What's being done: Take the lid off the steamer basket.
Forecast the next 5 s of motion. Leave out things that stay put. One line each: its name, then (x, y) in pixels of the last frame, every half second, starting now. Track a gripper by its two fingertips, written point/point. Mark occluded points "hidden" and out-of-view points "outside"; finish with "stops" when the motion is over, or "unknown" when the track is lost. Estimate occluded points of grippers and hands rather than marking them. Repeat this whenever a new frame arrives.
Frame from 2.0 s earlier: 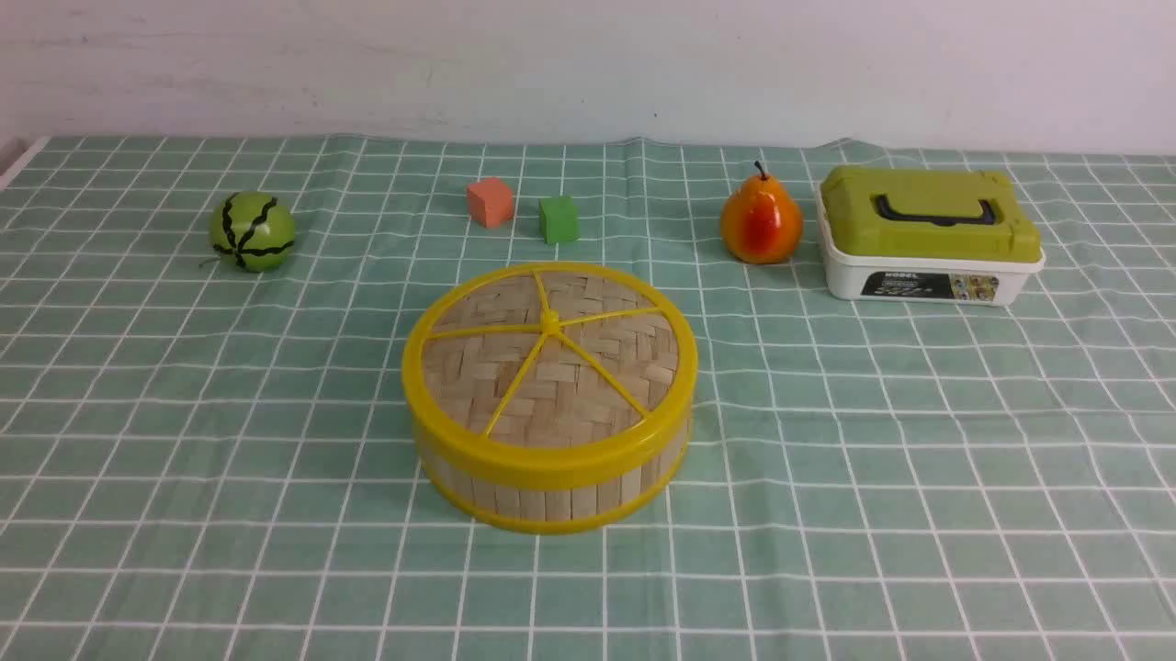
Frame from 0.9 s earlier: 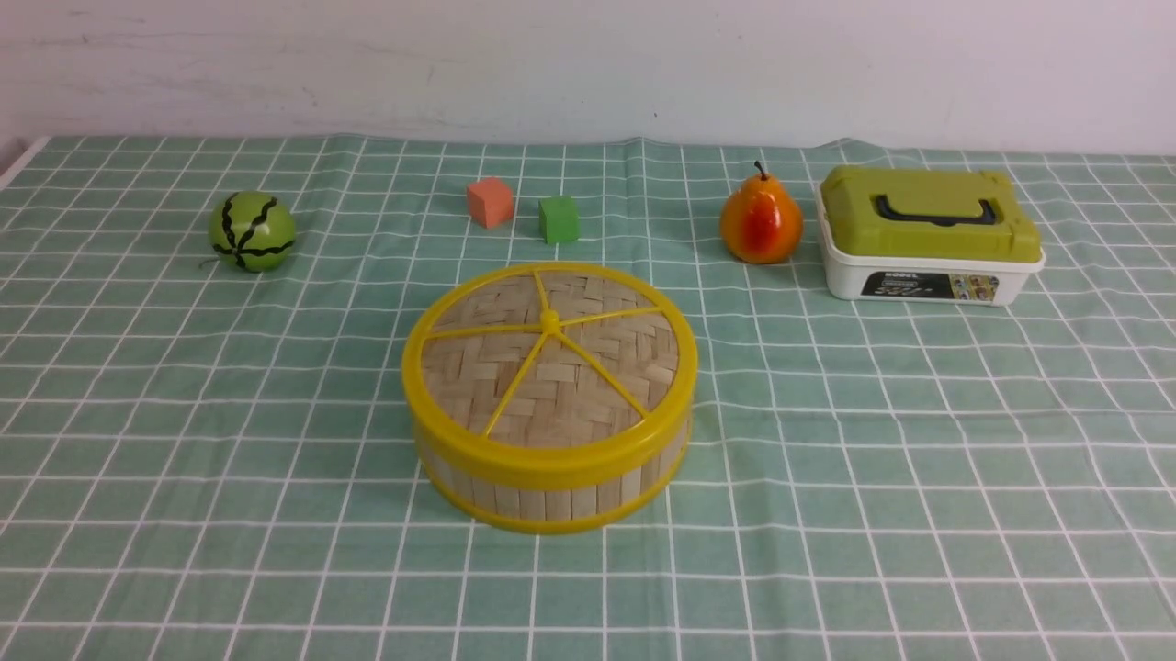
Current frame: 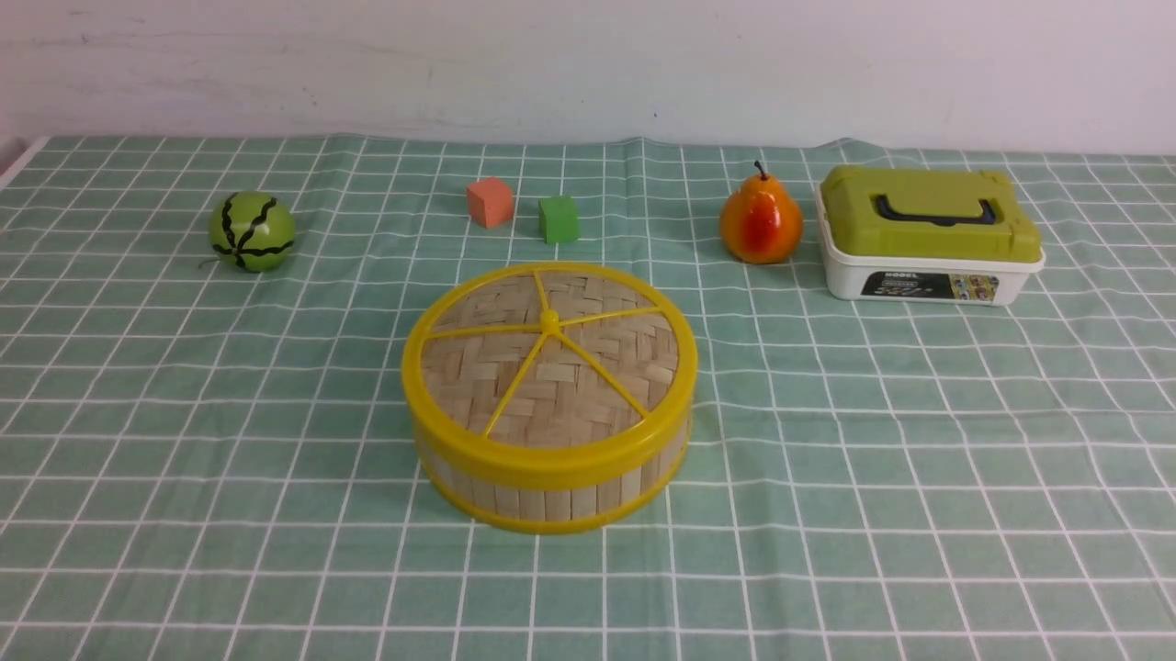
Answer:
yellow-rimmed woven steamer lid: (549, 369) (549, 369) (549, 369) (549, 369) (549, 369) (549, 369) (549, 369) (549, 369) (550, 368) (549, 363) (491, 353)
robot's left gripper: outside outside outside (230, 462)/(230, 462) (488, 384)/(488, 384) (524, 325)/(559, 326) (517, 335)/(563, 338) (525, 335)/(562, 337) (533, 328)/(565, 329) (543, 322)/(563, 323) (504, 263)/(522, 264)

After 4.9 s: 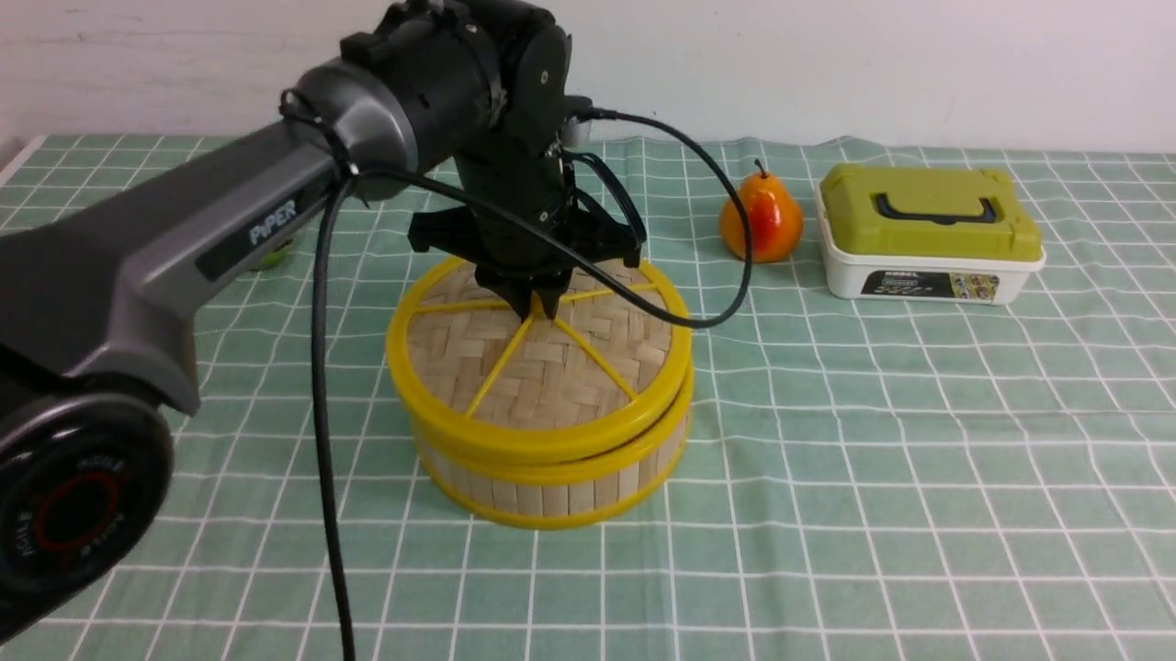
yellow-rimmed woven steamer lid: (538, 353) (303, 357) (176, 380) (212, 431) (241, 472) stops
robot's left gripper: (531, 298)/(548, 299) (330, 128)/(352, 130) (146, 356)/(167, 355) (219, 427)/(243, 423) (211, 363)/(250, 357) (118, 259)/(118, 259) outside (22, 588)/(22, 588) (16, 623)/(17, 623) outside outside

